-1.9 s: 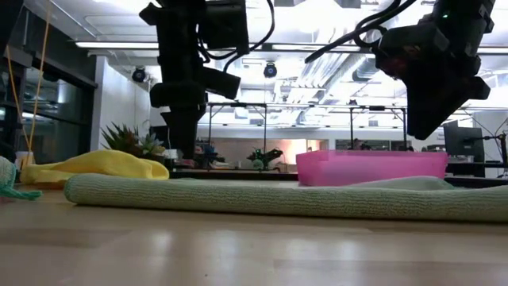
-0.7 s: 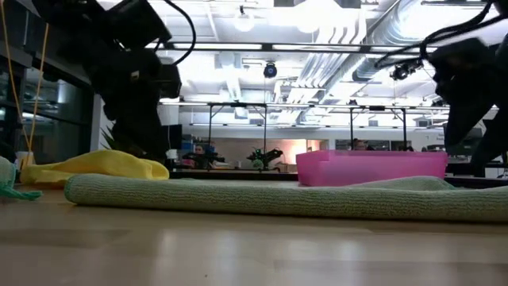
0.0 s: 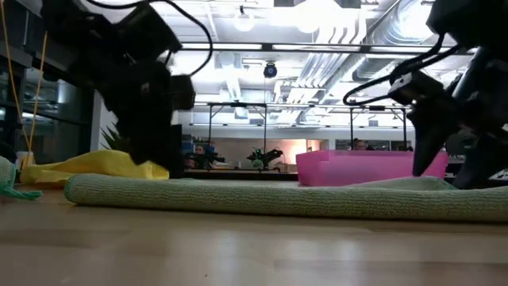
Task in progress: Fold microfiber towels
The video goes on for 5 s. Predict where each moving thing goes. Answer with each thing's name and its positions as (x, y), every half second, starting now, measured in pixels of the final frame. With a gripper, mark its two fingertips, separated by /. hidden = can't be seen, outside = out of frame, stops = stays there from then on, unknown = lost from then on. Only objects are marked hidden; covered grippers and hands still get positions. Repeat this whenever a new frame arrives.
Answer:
green microfiber towel: (292, 196) (289, 194) (286, 195) (273, 195) (268, 195) (263, 195) stops
robot's left gripper: (182, 176)/(183, 169) (174, 204)/(173, 199) (172, 204)/(171, 199) (155, 186)/(154, 182) (162, 175)/(163, 174) (155, 183)/(159, 182) (150, 185)/(156, 183) (151, 185)/(158, 180) (155, 184)/(167, 176) (152, 191)/(163, 185) (155, 190)/(156, 190)
robot's right gripper: (415, 176)/(449, 196) (370, 161)/(398, 184) (369, 129)/(389, 148) (398, 125)/(418, 142) (402, 135)/(425, 155) (384, 172)/(414, 193) (367, 176)/(395, 198) (367, 176)/(395, 198) (367, 176)/(395, 198) (367, 177)/(396, 199) (365, 181)/(393, 202)

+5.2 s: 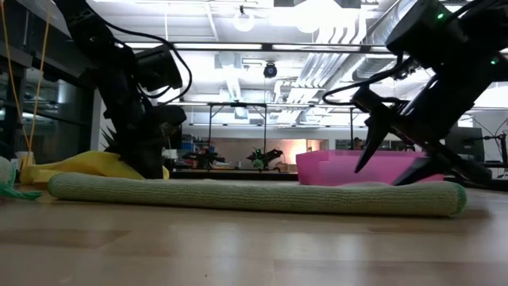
green microfiber towel: (260, 195) (261, 195) (292, 189) (313, 185) (310, 178) (309, 165) (312, 163) (319, 172) (323, 179) (319, 176) (319, 178)
robot's left gripper: (155, 190)/(156, 190) (156, 190)/(156, 190) (177, 179)/(177, 179) (196, 162)/(196, 162) (197, 153)/(197, 153) (197, 118)/(197, 118) (193, 120)/(193, 120) (192, 147)/(192, 147) (181, 178)/(181, 178) (213, 148)/(213, 148) (214, 156)/(215, 157)
robot's right gripper: (359, 180)/(386, 200) (370, 193)/(383, 202) (398, 190)/(399, 190) (397, 171)/(397, 171) (379, 146)/(379, 146) (376, 100)/(376, 100) (391, 119)/(391, 119) (401, 137)/(401, 137) (410, 155)/(410, 155) (404, 152)/(404, 152) (401, 151)/(401, 151)

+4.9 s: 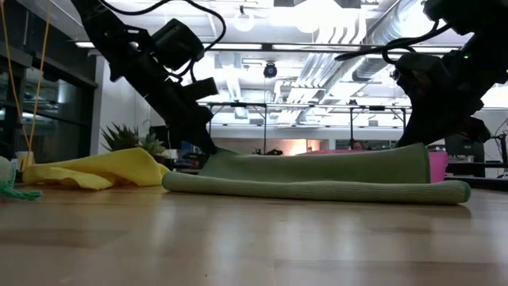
green microfiber towel: (317, 177) (324, 181) (332, 186) (333, 187) (333, 187) (333, 187) (328, 189) (318, 192) (311, 191) (305, 186) (303, 173)
robot's left gripper: (214, 152)/(215, 152) (209, 168)/(213, 172) (216, 154)/(220, 157) (241, 153)/(248, 150) (241, 171)/(247, 168) (237, 187)/(242, 184) (228, 193)/(228, 193) (202, 189)/(202, 189) (181, 179)/(181, 179) (194, 168)/(194, 168) (203, 135)/(203, 135)
robot's right gripper: (401, 151)/(401, 151) (400, 150)/(400, 150) (420, 166)/(420, 166) (417, 164)/(417, 164) (417, 164)/(417, 164) (416, 164)/(416, 164) (417, 164)/(417, 164) (416, 163)/(416, 163) (408, 178)/(408, 178) (393, 165)/(393, 165) (372, 122)/(372, 122)

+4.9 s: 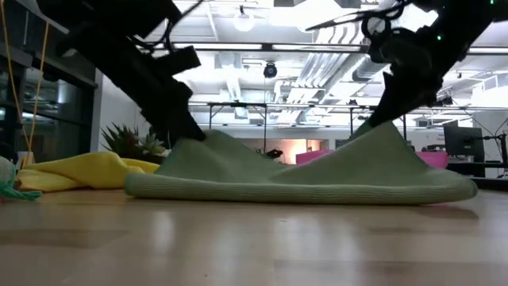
green microfiber towel: (302, 175) (308, 168) (312, 168) (317, 168) (315, 167) (317, 173) (319, 180) (317, 180) (319, 191) stops
robot's left gripper: (203, 140)/(203, 140) (200, 127)/(200, 127) (203, 126)/(203, 126) (198, 130)/(198, 130) (205, 121)/(205, 121) (211, 141)/(211, 141) (209, 158)/(209, 158) (207, 158)/(210, 159) (198, 141)/(203, 145) (178, 135)/(169, 133) (167, 173)/(150, 178)
robot's right gripper: (372, 126)/(372, 126) (396, 123)/(396, 123) (417, 115)/(417, 115) (438, 125)/(438, 125) (415, 122)/(415, 122) (405, 134)/(405, 134) (403, 158)/(403, 158) (401, 160)/(403, 159) (401, 151)/(415, 150) (437, 117)/(427, 131) (447, 135)/(432, 145)

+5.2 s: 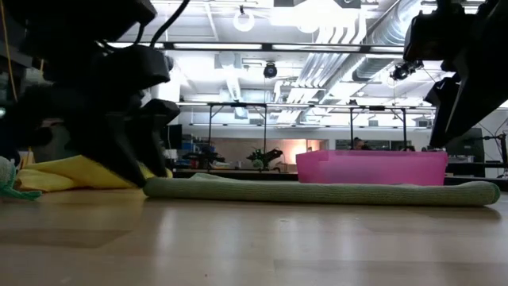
green microfiber towel: (319, 191) (319, 191) (320, 192) (320, 192) (321, 192) (322, 192) (322, 192) (322, 192) (323, 193) (323, 193) (319, 180)
robot's left gripper: (164, 179)/(146, 186) (152, 199)/(131, 207) (154, 199)/(138, 206) (149, 201)/(140, 205) (146, 203)/(140, 206) (146, 203)/(140, 206) (146, 203)/(140, 206) (146, 203)/(140, 206) (148, 202)/(142, 204) (149, 201)/(143, 204) (127, 194)/(126, 194)
robot's right gripper: (448, 137)/(433, 146) (471, 140)/(441, 148) (504, 199)/(459, 193) (490, 203)/(451, 195) (493, 212)/(467, 204) (485, 187)/(466, 185) (493, 186)/(473, 185) (493, 187)/(474, 186) (501, 189)/(477, 186) (505, 219)/(486, 214) (491, 185)/(491, 185)

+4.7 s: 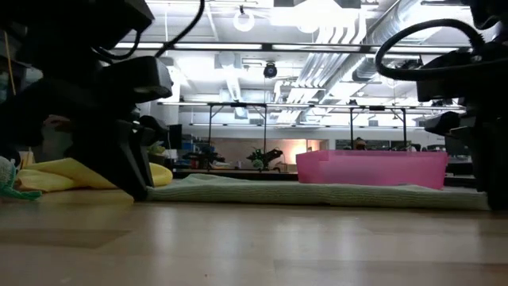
green microfiber towel: (323, 193) (316, 172) (317, 169) (318, 170) (319, 173) (318, 178) (317, 184) stops
robot's left gripper: (144, 204)/(139, 205) (127, 167)/(126, 167) (176, 140)/(176, 140) (186, 154)/(186, 154) (192, 164)/(192, 164) (193, 163)/(193, 163) (195, 154)/(198, 155) (198, 147)/(199, 142) (194, 154)/(195, 143) (194, 155)/(197, 146) (162, 173)/(175, 159)
robot's right gripper: (499, 216)/(496, 216) (493, 149)/(492, 149) (449, 139)/(449, 139) (431, 147)/(431, 147) (430, 148)/(430, 148) (427, 147)/(428, 148) (421, 147)/(427, 148) (469, 154)/(468, 152) outside (458, 158)/(484, 182) (442, 160)/(468, 184)

